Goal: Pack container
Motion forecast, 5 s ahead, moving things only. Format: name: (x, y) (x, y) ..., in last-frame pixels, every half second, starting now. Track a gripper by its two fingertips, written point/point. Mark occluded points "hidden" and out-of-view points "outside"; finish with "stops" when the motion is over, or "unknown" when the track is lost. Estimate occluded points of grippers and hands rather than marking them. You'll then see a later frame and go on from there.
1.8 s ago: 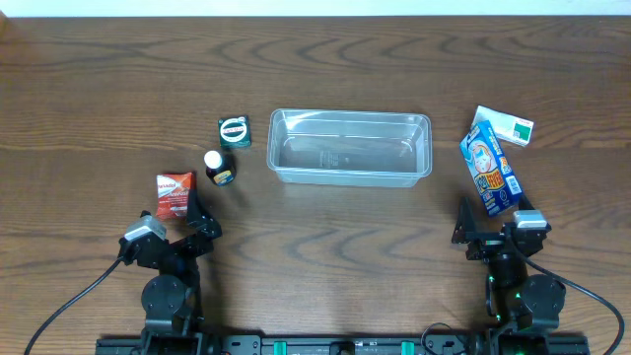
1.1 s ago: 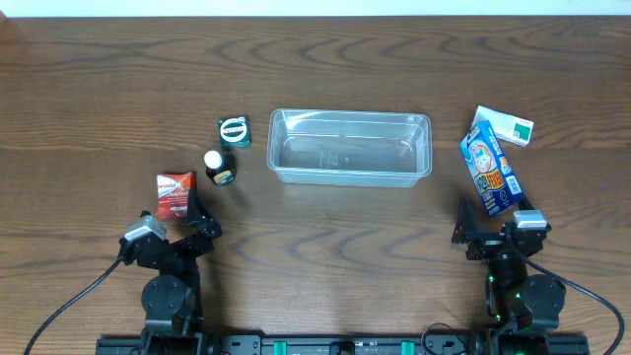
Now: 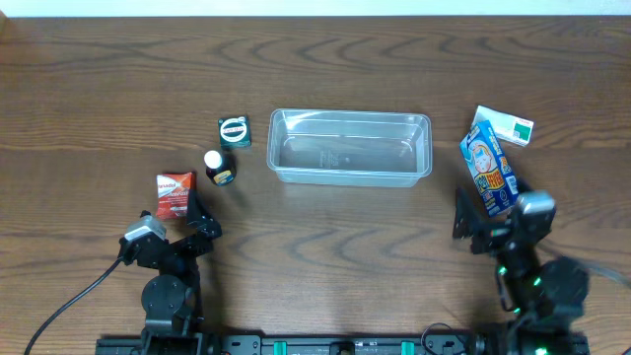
blue printed box: (491, 168) (491, 168) (493, 169) (496, 165) (500, 161) (503, 157) (458, 124) hidden hidden hidden hidden
robot's right gripper: (460, 189)/(515, 181) (465, 136)/(516, 134) (478, 139)/(524, 144) (477, 157)/(503, 161) (492, 160)/(496, 160) (509, 146)/(509, 146) (462, 106)/(462, 106) (385, 123)/(385, 123) (371, 120)/(371, 120) (360, 134)/(360, 134) (357, 145)/(357, 145)

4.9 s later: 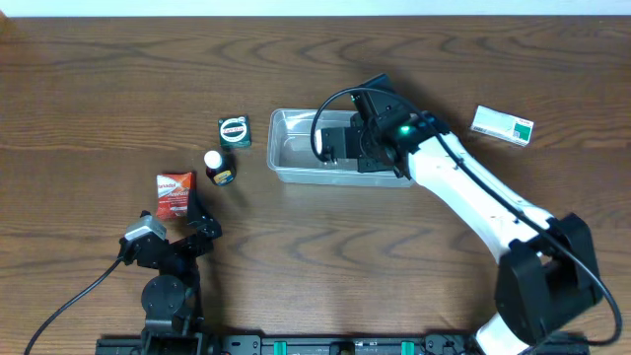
robot's right gripper: (358, 143)/(358, 143) (355, 145)/(355, 145) (367, 143)/(367, 143) (371, 143)/(371, 143) (372, 142)/(372, 142) (375, 153)/(376, 139) (361, 163)/(361, 133) (348, 136)/(359, 90) (348, 141)/(379, 96) (464, 82)/(515, 83) (485, 86)/(525, 108)

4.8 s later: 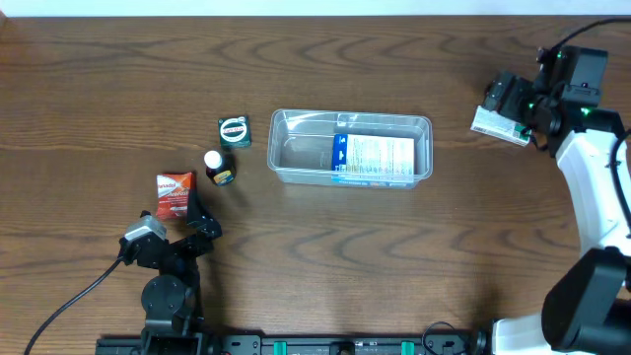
robot's right gripper: (488, 87)/(531, 106) (501, 100)/(528, 135) (498, 109)/(523, 144) (502, 97)/(529, 132) (496, 101)/(523, 136) (486, 112)/(512, 145) (486, 108)/(513, 140) (487, 105)/(514, 137) (492, 97)/(517, 131) (495, 111)/(515, 135) (496, 116)/(514, 131)

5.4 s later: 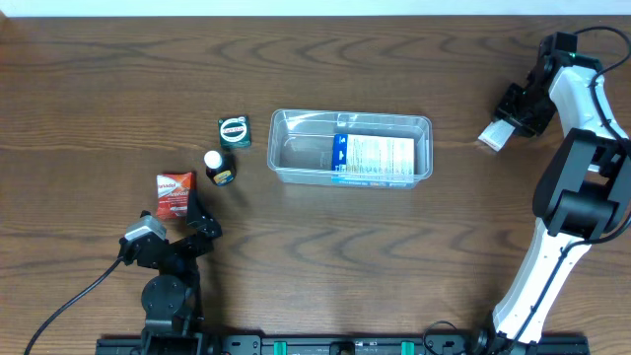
white and green box: (505, 124) (493, 100) (481, 75) (424, 98) (379, 124) (374, 135) (369, 146) (364, 152) (363, 152) hidden hidden
robot's right gripper: (498, 120)/(512, 130) (493, 117)/(508, 126) (483, 72)/(499, 75) (408, 106)/(422, 96) (377, 135)/(385, 113) (383, 138)/(386, 121) (330, 164)/(332, 130) (273, 193)/(261, 148) (294, 110)/(332, 108) (305, 120)/(341, 130) (297, 123)/(331, 131)

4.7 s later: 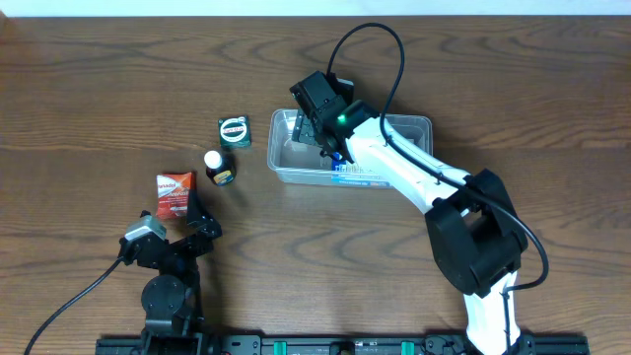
robot's left gripper: (149, 213)/(194, 195) (149, 213)/(194, 195) (149, 213)/(194, 195) (149, 213)/(194, 195) (149, 213)/(194, 195) (149, 213)/(194, 195) (149, 213)/(194, 195) (149, 213)/(194, 195) (149, 213)/(194, 195) (149, 213)/(194, 195) (177, 211)/(224, 204)
robot's right gripper: (304, 125)/(338, 134) (295, 125)/(328, 132) (302, 136)/(331, 141) (312, 146)/(339, 151) (319, 148)/(346, 151) (318, 128)/(359, 129) (450, 78)/(503, 99) (490, 82)/(541, 108) stops

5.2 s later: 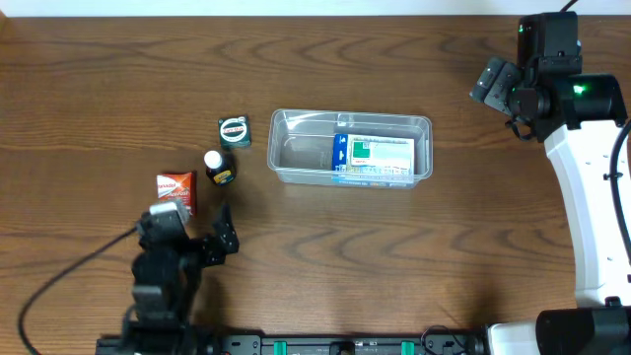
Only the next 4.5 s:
red Panadol packet: (175, 194) (175, 194) (175, 194) (175, 194) (175, 194) (176, 193) (165, 171) (174, 136) (249, 108) (315, 114)
robot's left gripper: (178, 214)/(227, 207) (173, 208)/(226, 203) (145, 196)/(197, 184) (152, 202)/(199, 196) (160, 199)/(204, 197) (168, 198)/(199, 197) (166, 197)/(196, 194) (151, 144)/(184, 137) (247, 106)/(275, 109) (315, 121)/(343, 127)

